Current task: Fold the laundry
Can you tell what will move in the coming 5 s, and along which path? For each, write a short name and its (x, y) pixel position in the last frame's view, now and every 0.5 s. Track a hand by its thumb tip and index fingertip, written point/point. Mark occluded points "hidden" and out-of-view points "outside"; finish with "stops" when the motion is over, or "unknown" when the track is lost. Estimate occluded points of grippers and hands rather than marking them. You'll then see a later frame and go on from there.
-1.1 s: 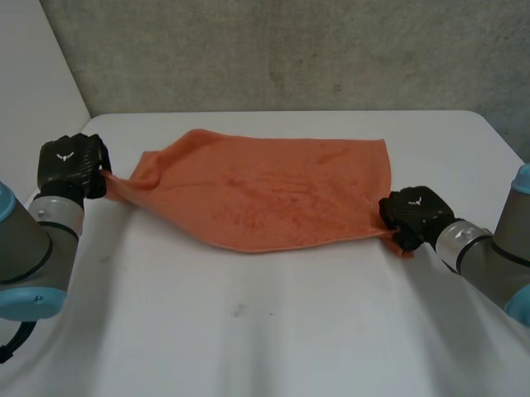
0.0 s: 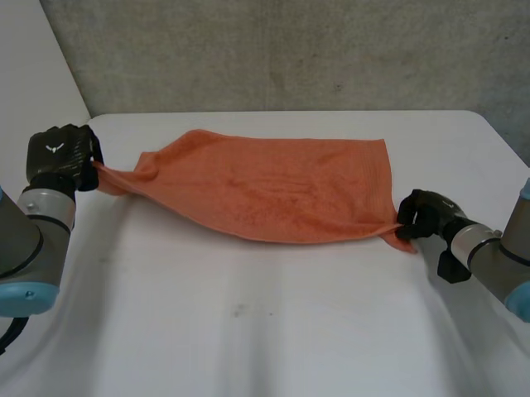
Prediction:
orange towel: (265, 186) (265, 201) (281, 237) (267, 218) (269, 221) (270, 221) (268, 225) (267, 232) (258, 235) (247, 236) (241, 237)
left robot hand: (94, 174)/(100, 163) (81, 212)/(90, 203) (72, 244)/(82, 230) (116, 191)/(120, 160) (126, 194)/(131, 121) (131, 199)/(132, 114) (136, 203)/(134, 117) (135, 203)/(133, 116) (137, 206)/(136, 118) (140, 209)/(140, 121) (142, 211)/(142, 122)
right robot hand: (397, 233)/(400, 222) (435, 218)/(431, 208) (482, 253)/(470, 241) (412, 180)/(395, 152) (424, 198)/(405, 143) (445, 224)/(434, 188) (378, 243)/(357, 216) (254, 262)/(209, 219) (225, 272)/(179, 226) (219, 279)/(177, 233) (216, 284)/(176, 238)

